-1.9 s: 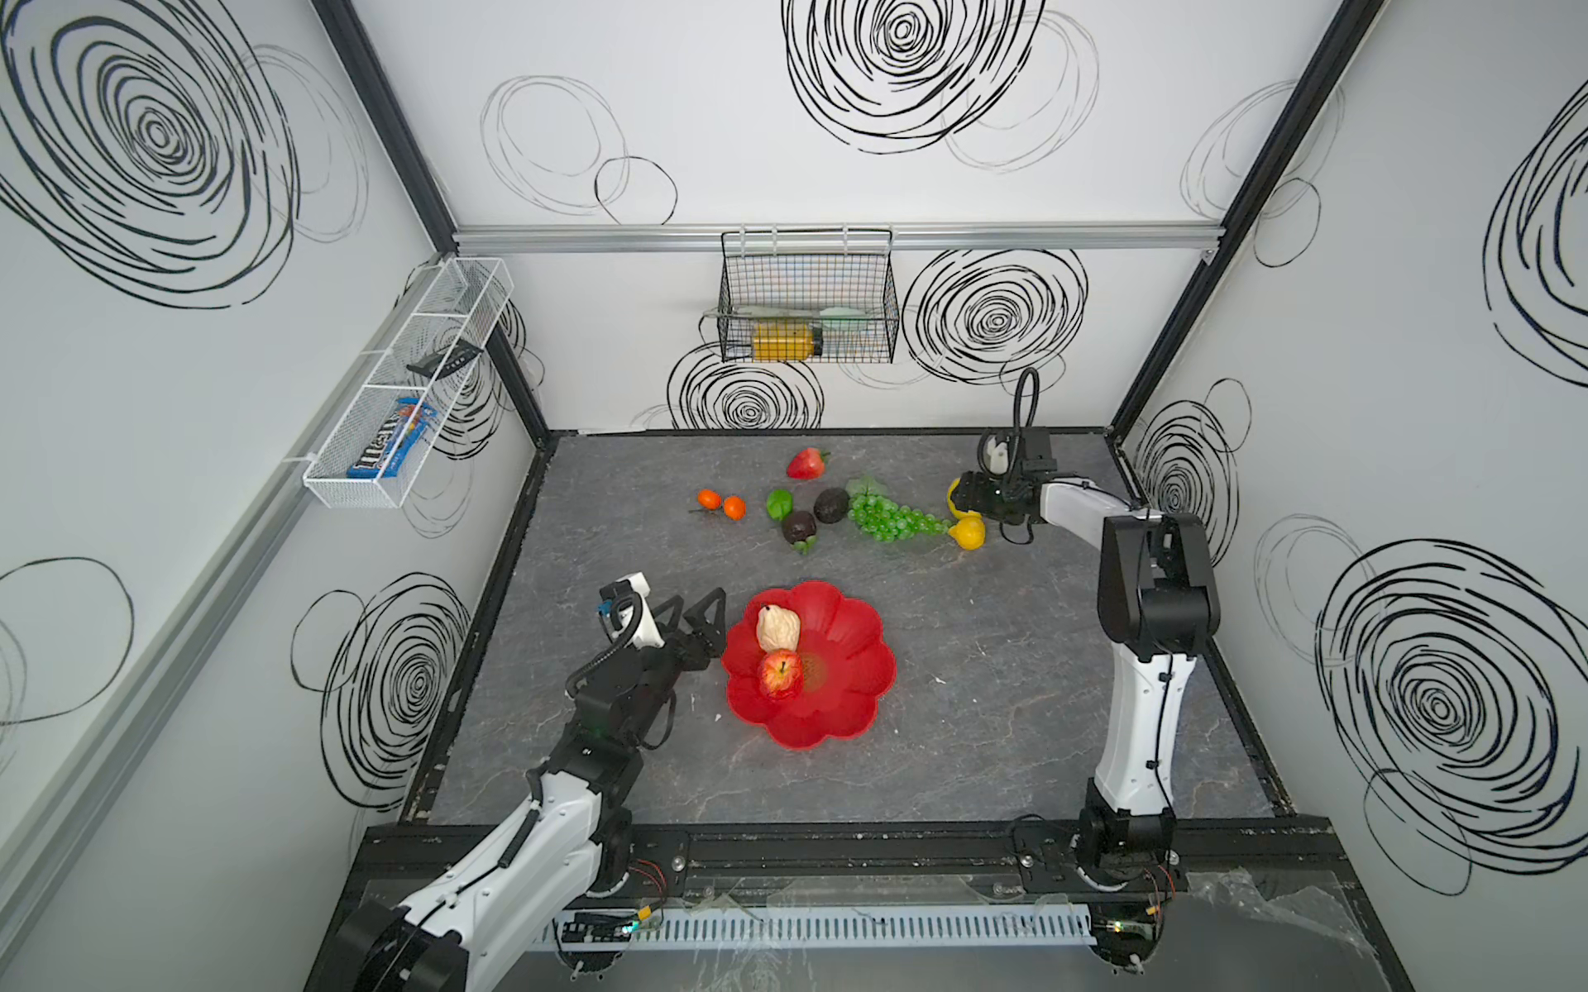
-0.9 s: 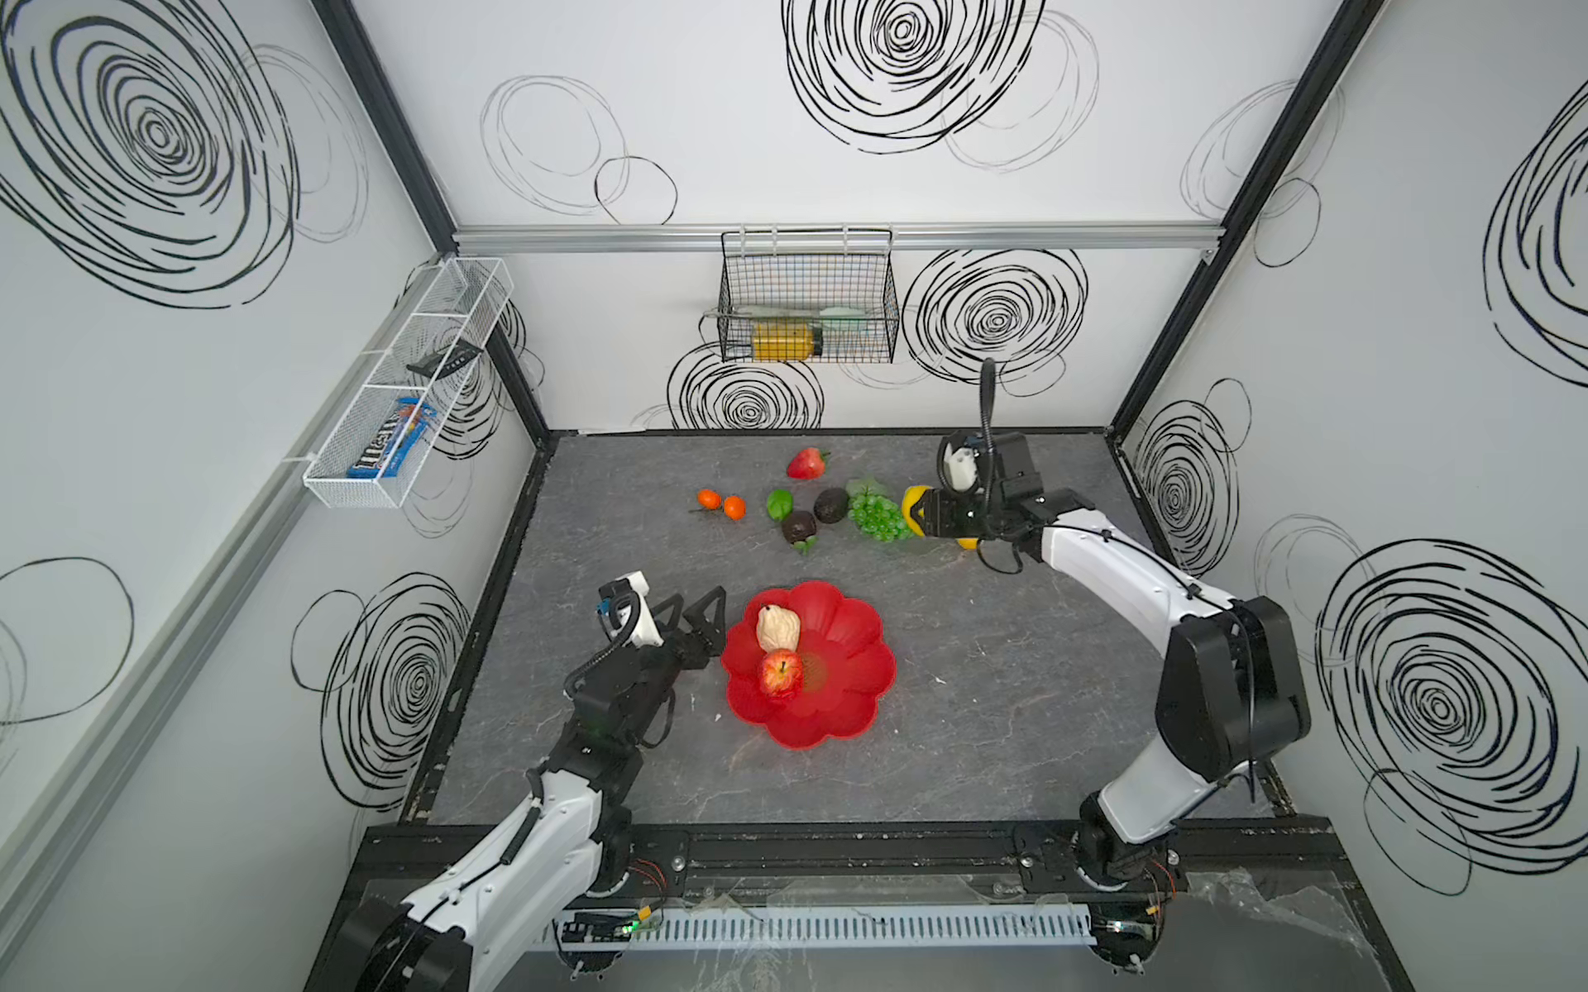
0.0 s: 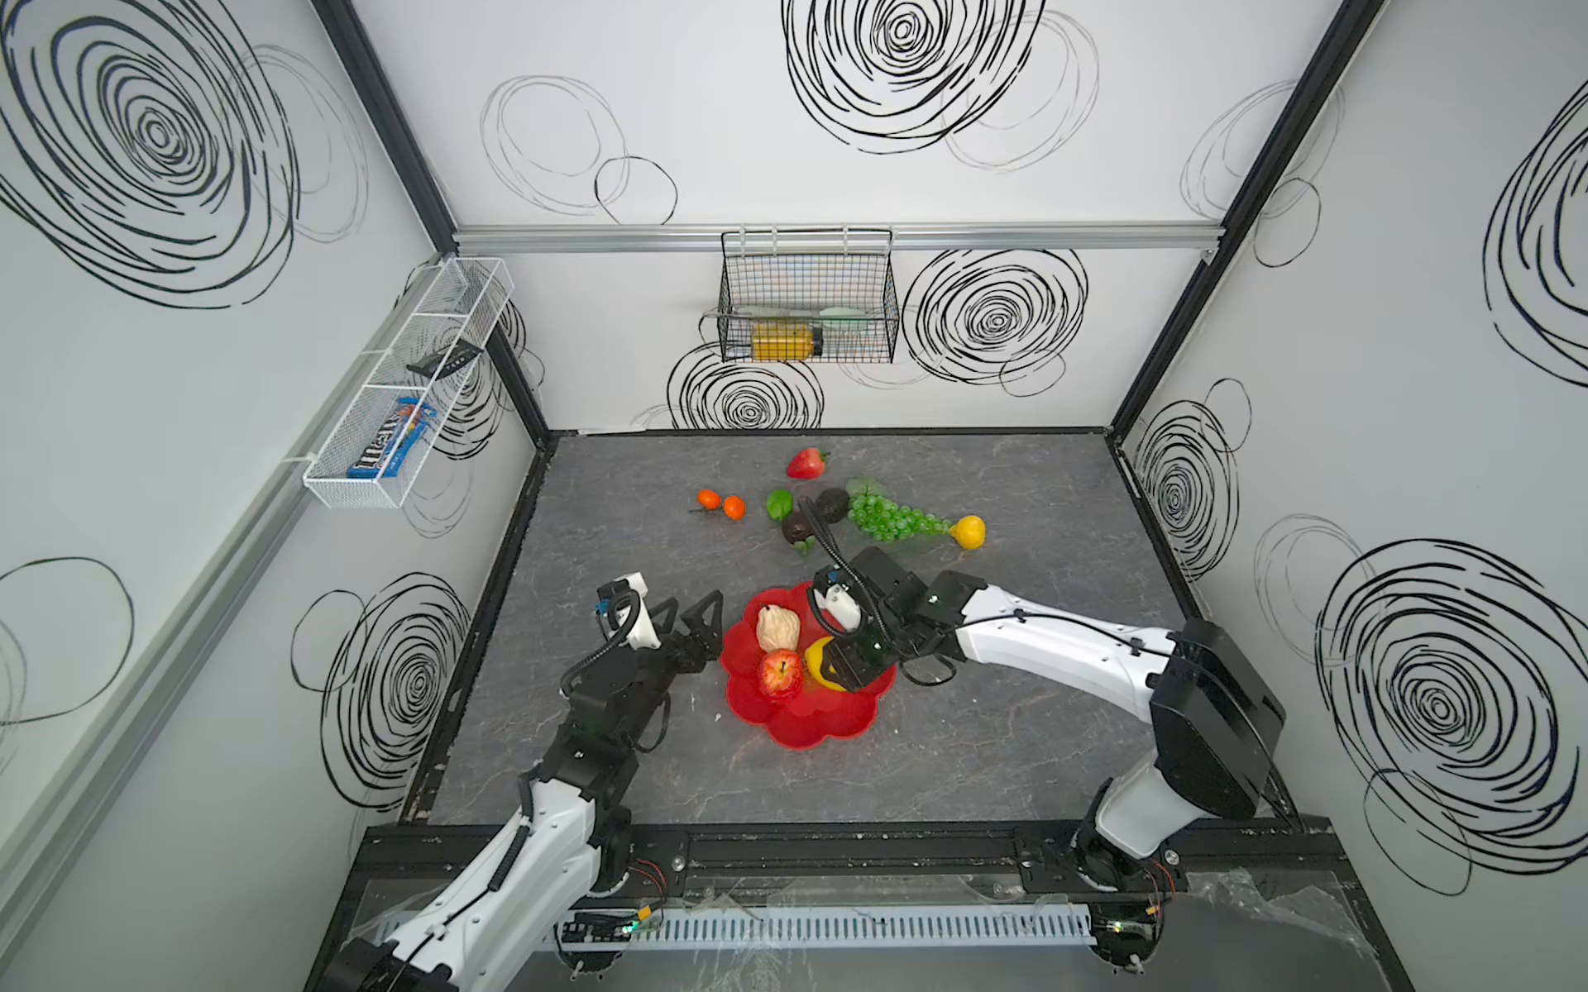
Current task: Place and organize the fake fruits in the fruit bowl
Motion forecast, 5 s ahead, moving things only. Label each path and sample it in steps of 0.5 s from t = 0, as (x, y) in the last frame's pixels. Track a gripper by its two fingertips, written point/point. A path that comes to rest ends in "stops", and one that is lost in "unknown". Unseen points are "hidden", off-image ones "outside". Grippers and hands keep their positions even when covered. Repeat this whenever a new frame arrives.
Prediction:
robot's right gripper: (827, 673)/(853, 654) (830, 677)/(857, 660) (818, 664)/(846, 645) (812, 661)/(847, 639) (812, 659)/(854, 633) (855, 556)/(906, 538) (883, 511)/(931, 512) (820, 490)/(861, 496) (813, 490)/(852, 496) stops

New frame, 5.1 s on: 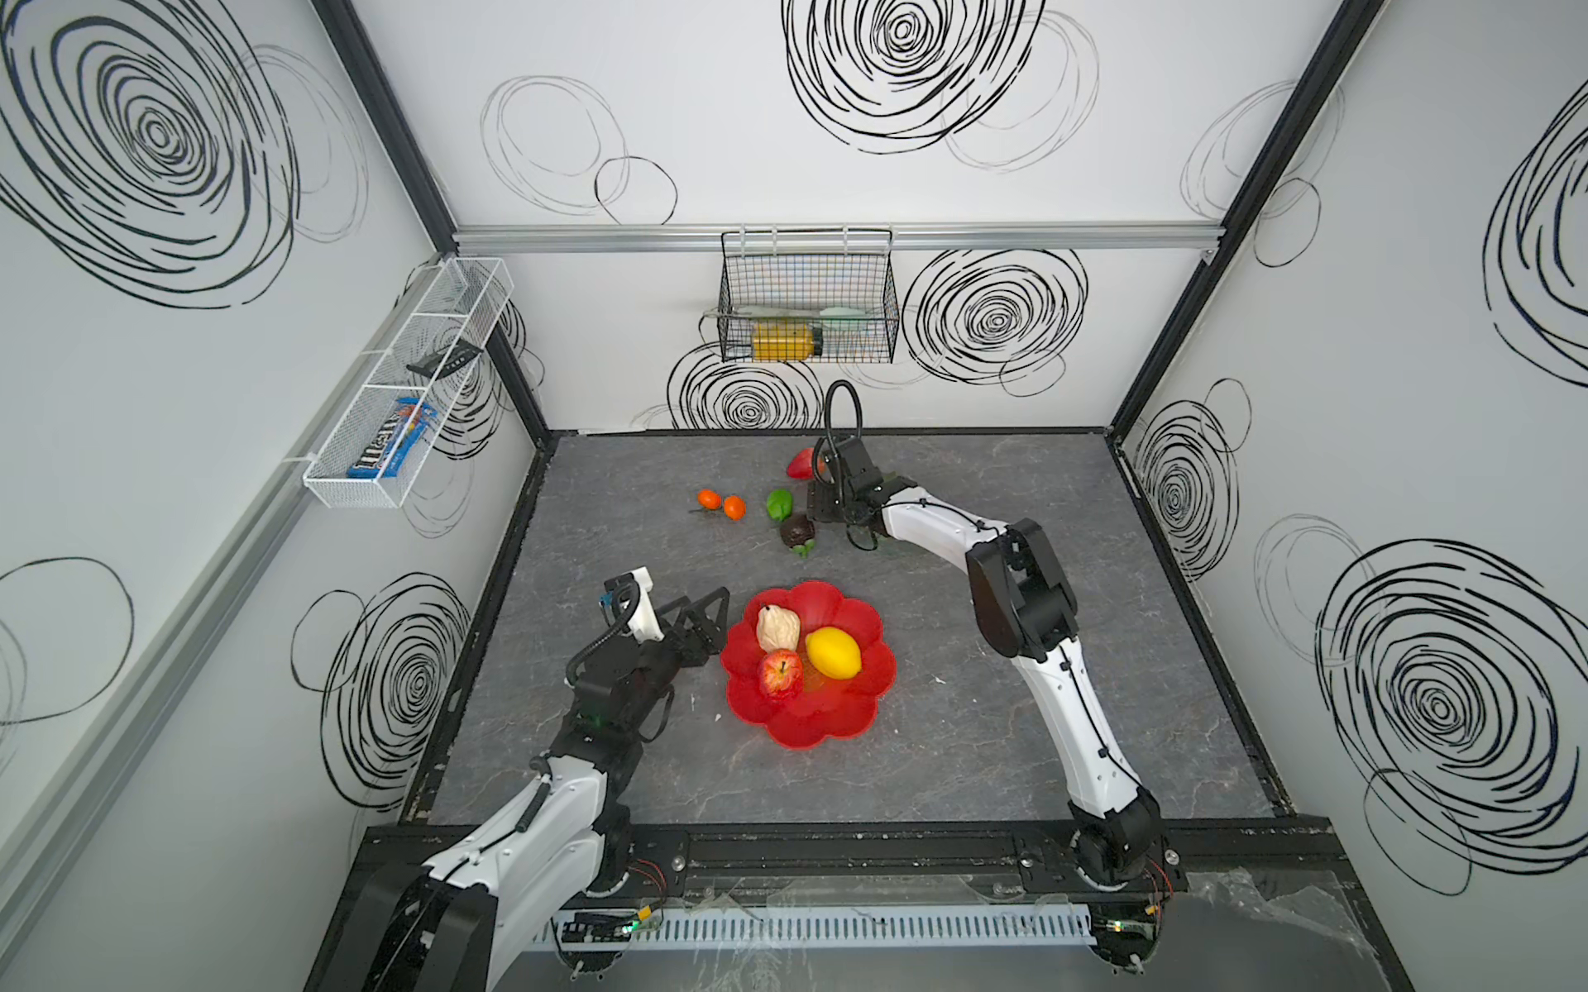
dark avocado: (824, 503) (831, 501) (858, 526) (871, 613) (856, 621) (849, 621) (839, 616) (827, 603) (831, 600) (831, 603) hidden
robot's left gripper: (688, 599)/(726, 591) (689, 599)/(727, 591) (698, 604)/(734, 597) (778, 596)/(813, 594) (812, 616)/(847, 615) (838, 629)/(866, 630) (845, 627)/(864, 628) (807, 593)/(831, 595) (814, 579)/(844, 584) (812, 589)/(842, 596) (809, 600)/(839, 609)
robot's right gripper: (813, 497)/(847, 499) (820, 495)/(850, 497) (840, 526)/(871, 522) (850, 626)/(876, 606) (839, 644)/(863, 616) (834, 644)/(860, 616) (833, 644)/(863, 612) (864, 620)/(920, 582) (895, 610)/(952, 587) stops

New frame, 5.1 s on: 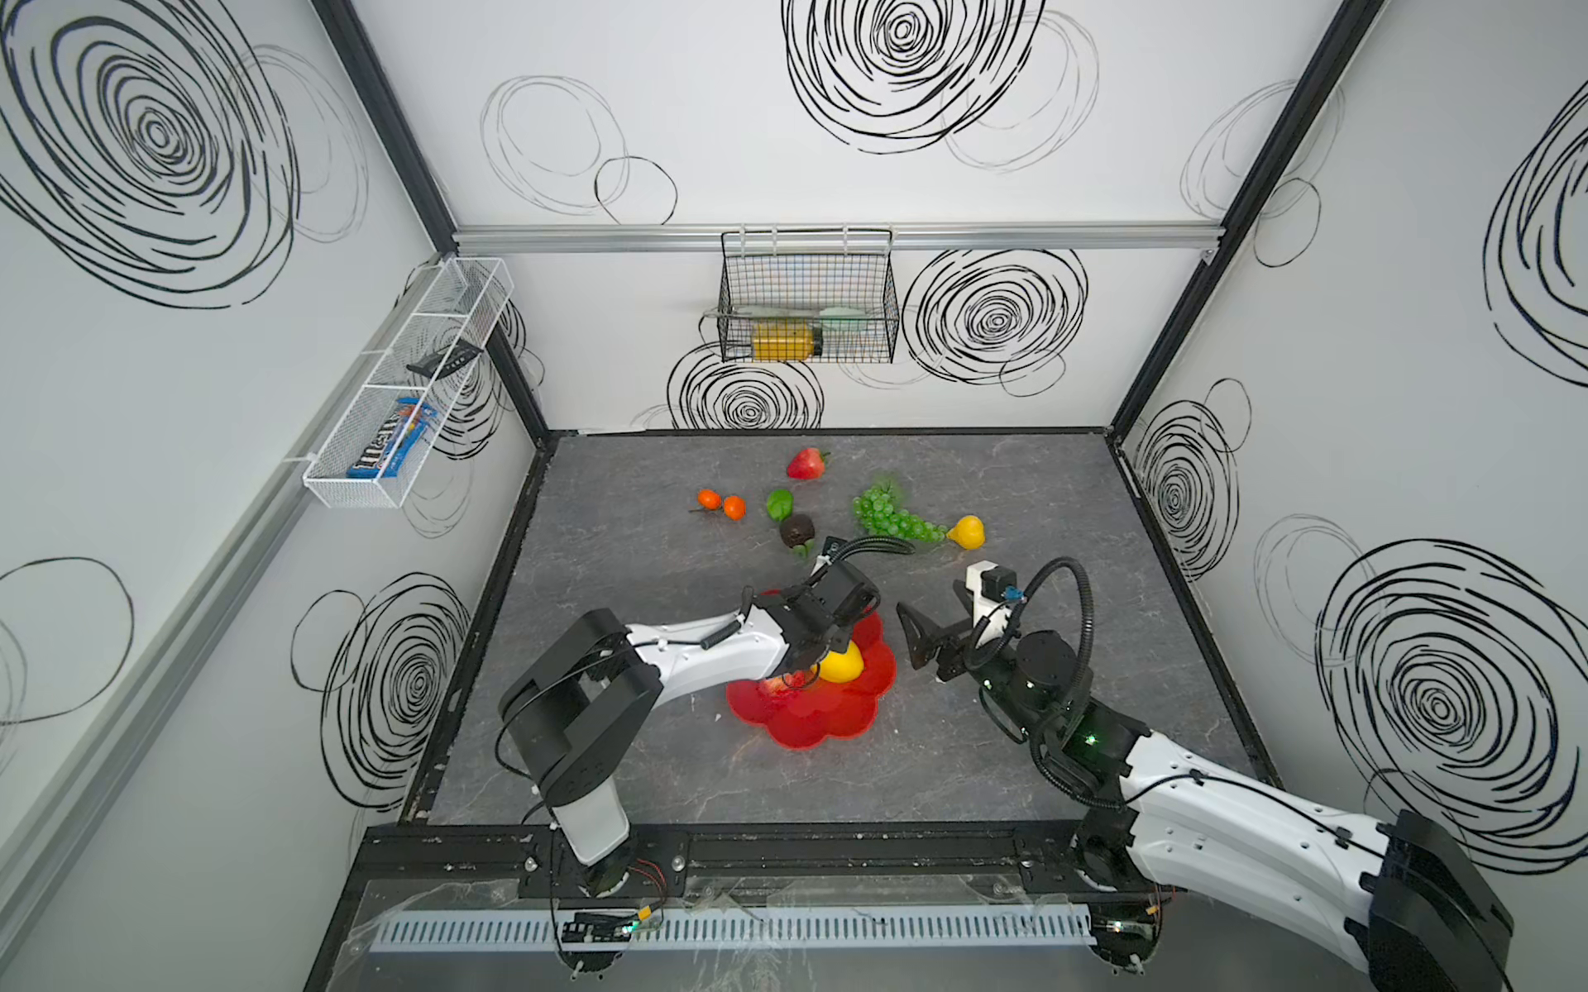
dark purple mangosteen with green cap: (797, 528) (797, 528) (797, 528) (797, 528) (797, 528) (797, 528) (797, 528) (797, 528) (797, 528) (827, 530) (890, 527)
robot's left gripper: (808, 602)/(838, 611) (809, 608)/(842, 617) (805, 611)/(841, 622) (807, 610)/(846, 622) (780, 571)/(826, 578) (685, 596)/(731, 594) (673, 597)/(721, 593) (674, 599)/(723, 595) (673, 597)/(723, 593) (688, 593)/(734, 593) (780, 586)/(816, 604)
robot's right gripper: (900, 605)/(954, 585) (899, 606)/(953, 586) (900, 604)/(955, 586) (900, 604)/(954, 586) (930, 552)/(985, 553) (921, 527)/(973, 536) (798, 527)/(844, 517) (781, 527)/(821, 517) (780, 529)/(807, 523) (808, 515)/(835, 516) (890, 521)/(906, 537)

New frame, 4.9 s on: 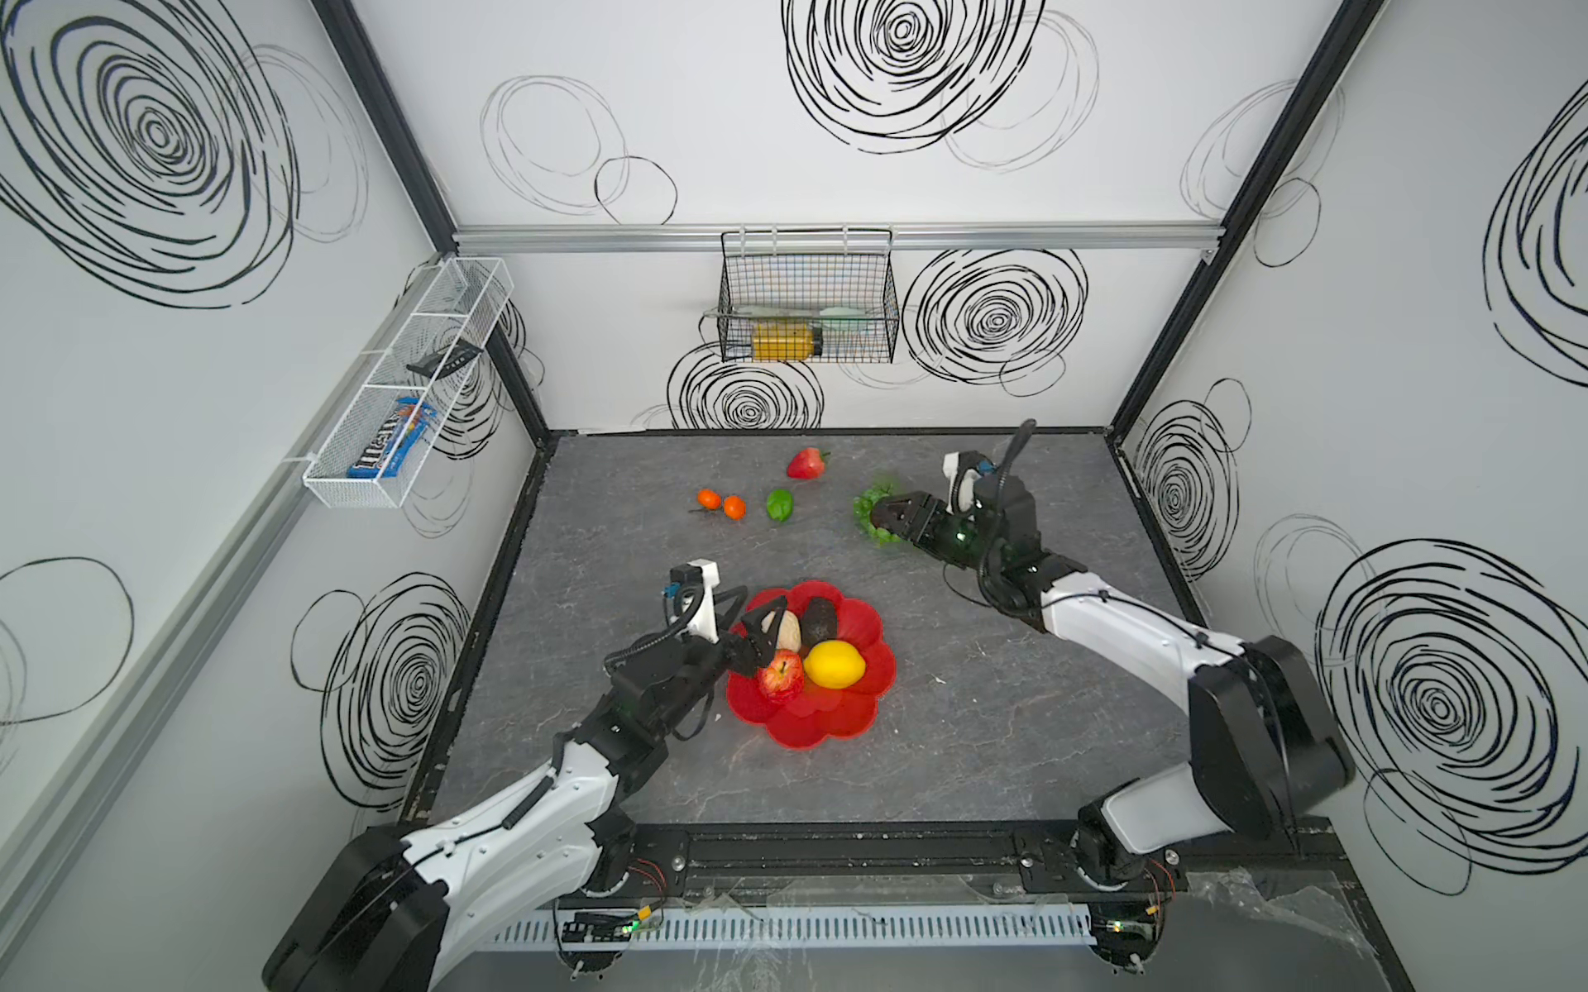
dark purple mangosteen with green cap: (888, 516) (896, 573) (898, 578) (894, 581) (891, 584) (872, 603) (830, 648) hidden hidden hidden hidden
robot's left gripper: (749, 589)/(787, 600) (847, 588)/(869, 605) (865, 600)/(879, 611) (873, 601)/(885, 611) (876, 601)/(882, 606) (859, 596)/(864, 599) (804, 646)/(810, 648) (800, 703)/(806, 706) stops
robot's right gripper: (879, 505)/(898, 518) (898, 553)/(904, 573) (899, 561)/(904, 582) (889, 566)/(894, 587) (890, 565)/(895, 586) (925, 551)/(949, 580) (991, 586)/(1037, 607) stops

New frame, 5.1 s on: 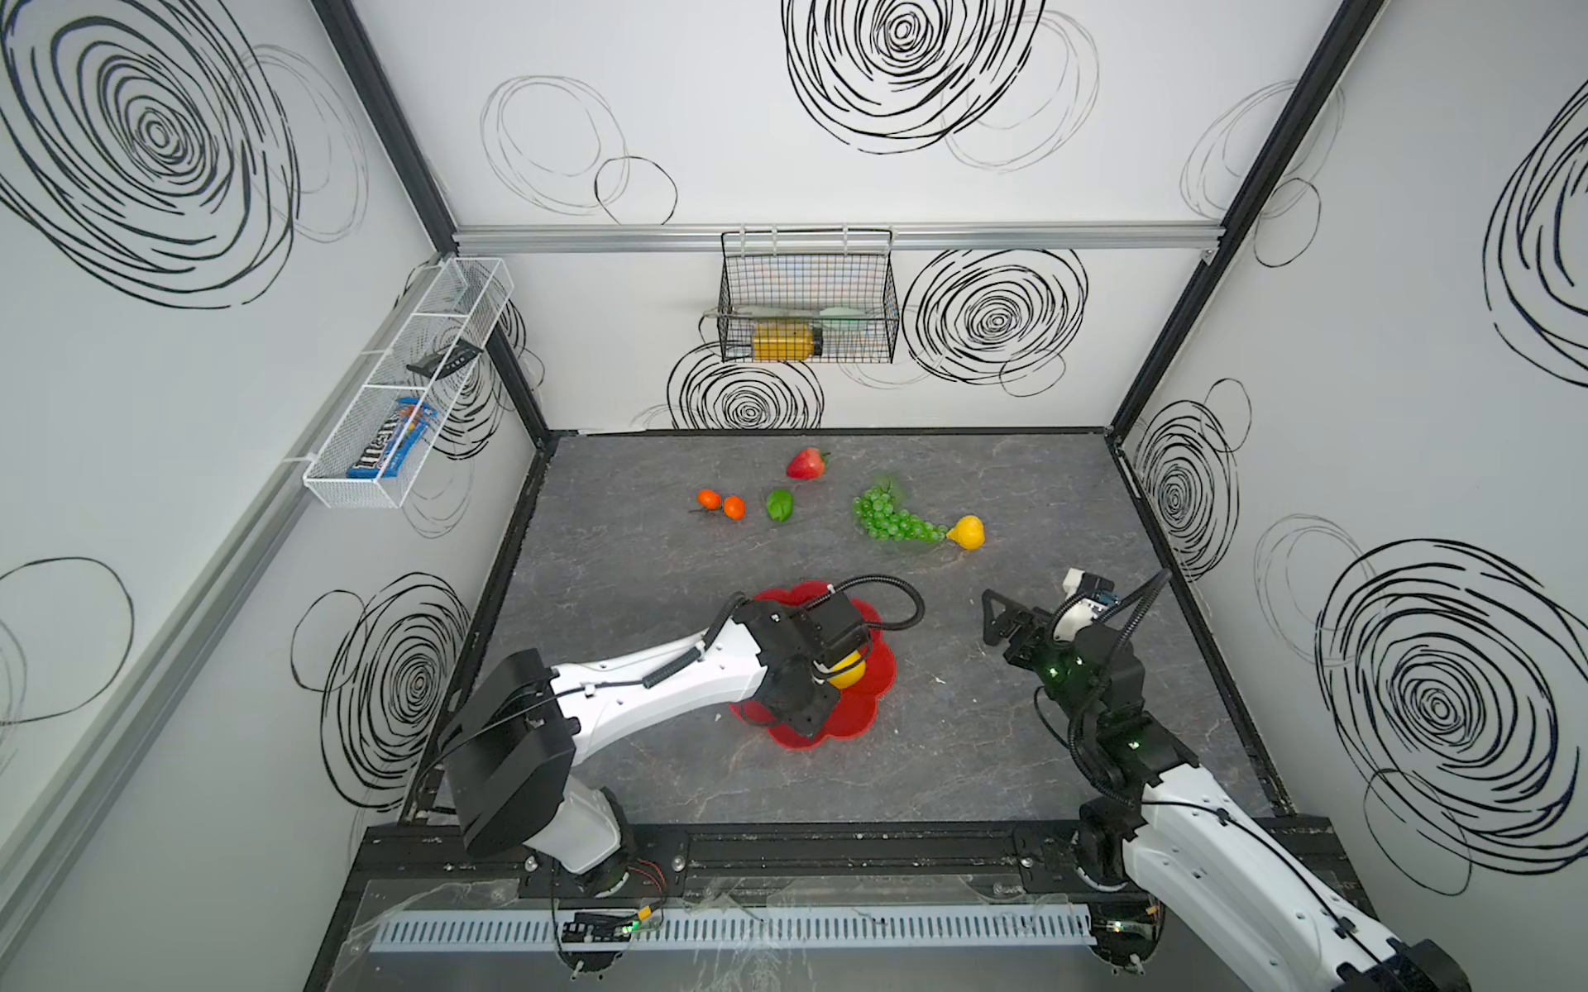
small yellow pear: (968, 531) (968, 531) hidden hidden (968, 531) (968, 531) (973, 530) (977, 532) (931, 585) (886, 637) (875, 644)
robot's left gripper: (791, 700)/(811, 716) (789, 622)/(820, 637) (697, 619)/(736, 622) (692, 631)/(731, 635) (694, 628)/(735, 633) (693, 628)/(736, 634) (692, 628)/(736, 634) (705, 630)/(745, 636) (787, 636)/(826, 658) (843, 633)/(883, 666) (857, 629)/(891, 663)
robot's right gripper: (985, 594)/(1031, 611) (973, 598)/(1020, 614) (908, 539)/(953, 552) (943, 516)/(994, 536) (958, 521)/(1004, 542) (956, 521)/(994, 538) (960, 524)/(987, 537) (972, 519)/(995, 533) (914, 591)/(930, 603) (876, 625)/(888, 632) (864, 639)/(875, 645)

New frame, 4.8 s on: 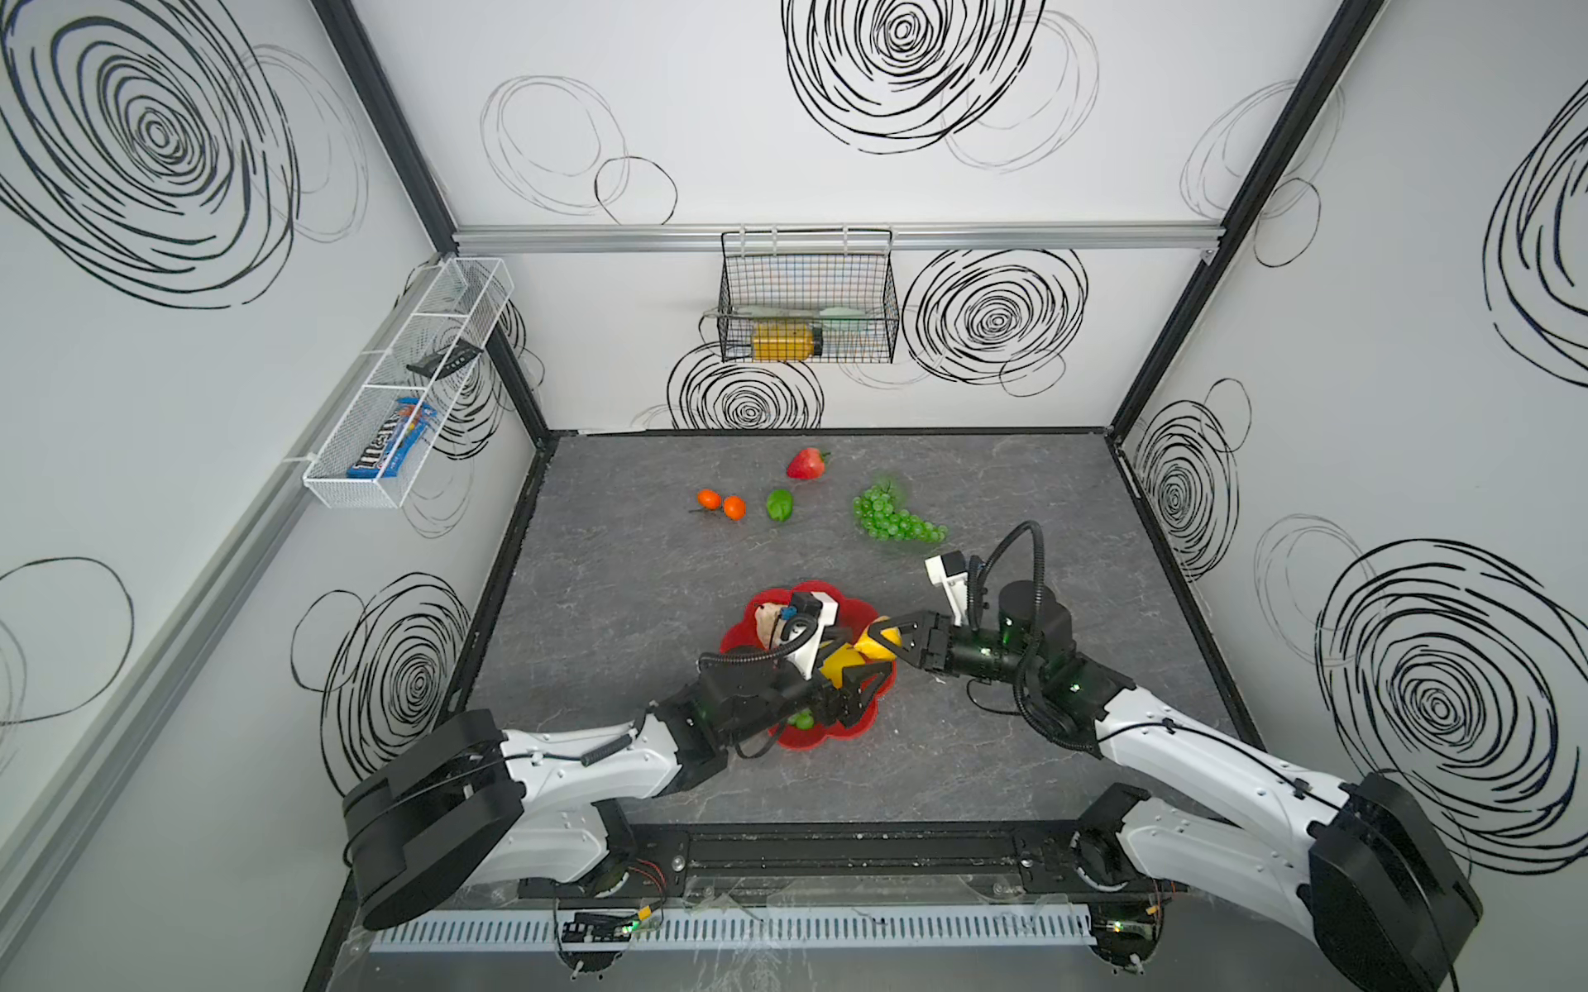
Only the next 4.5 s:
robot's left gripper: (853, 632)/(891, 667) (865, 633)/(892, 662) (864, 635)/(887, 660) (852, 637)/(879, 659) (839, 679)/(866, 703) (838, 690)/(865, 714) stops
robot's right gripper: (869, 633)/(880, 639) (857, 642)/(867, 646) (852, 639)/(868, 645) (948, 576)/(984, 582) (965, 636)/(1005, 647) (966, 624)/(1003, 631) stops

